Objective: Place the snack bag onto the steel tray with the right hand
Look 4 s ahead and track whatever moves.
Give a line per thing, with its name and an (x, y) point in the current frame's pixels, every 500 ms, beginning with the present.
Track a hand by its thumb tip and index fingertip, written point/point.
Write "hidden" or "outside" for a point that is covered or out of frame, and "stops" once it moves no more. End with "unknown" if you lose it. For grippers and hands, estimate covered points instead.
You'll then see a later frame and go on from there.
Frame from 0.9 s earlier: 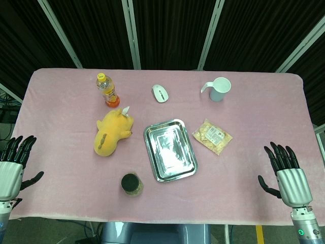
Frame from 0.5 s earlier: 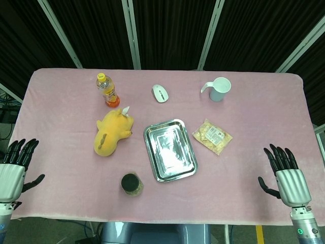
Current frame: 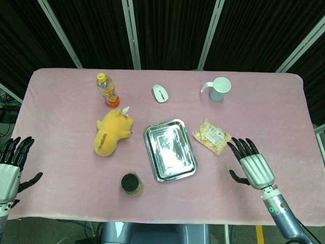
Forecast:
yellow snack bag: (212, 137) (212, 137) (212, 137) (213, 137) (209, 144) (202, 147) (179, 154) (169, 154) (166, 154)
left robot hand: (42, 173)/(34, 139) (41, 171)/(33, 137) (39, 167)/(31, 132) (36, 165)/(27, 131) (37, 166)/(28, 132) (40, 169)/(31, 134) (41, 172)/(32, 137) stops
right robot hand: (230, 170)/(227, 142) (212, 154)/(208, 128) (203, 146)/(200, 122) (200, 147)/(197, 123) (199, 144)/(199, 131) (190, 145)/(191, 134) (167, 150)/(168, 140) (157, 151)/(157, 140) (163, 151)/(161, 125)

